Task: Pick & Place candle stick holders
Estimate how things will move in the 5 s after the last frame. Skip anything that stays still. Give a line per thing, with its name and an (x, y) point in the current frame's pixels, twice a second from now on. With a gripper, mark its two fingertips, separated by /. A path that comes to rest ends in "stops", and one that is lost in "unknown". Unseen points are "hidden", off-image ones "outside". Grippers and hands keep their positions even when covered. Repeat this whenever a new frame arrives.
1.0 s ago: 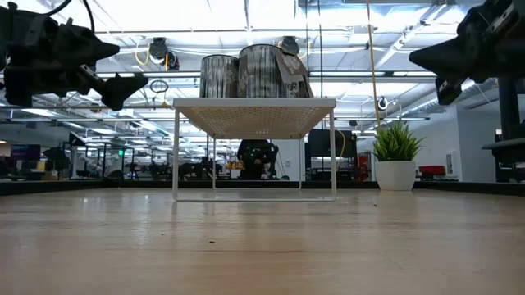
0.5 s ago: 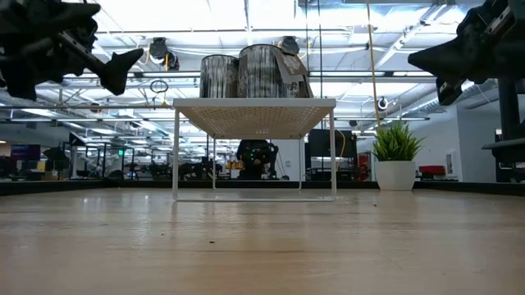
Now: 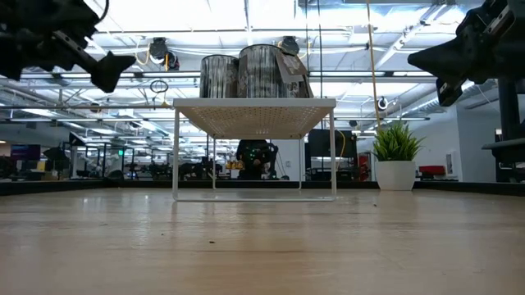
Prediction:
robot's left gripper: (136, 60)/(93, 18) (127, 56)/(91, 19) (131, 79)/(99, 47) (134, 84)/(104, 55) stops
robot's right gripper: (414, 58)/(414, 58) (413, 60)/(413, 60) (412, 62)/(412, 62) (411, 74)/(411, 74) (412, 83)/(412, 83) (414, 82)/(414, 82) (413, 65)/(413, 65) stops

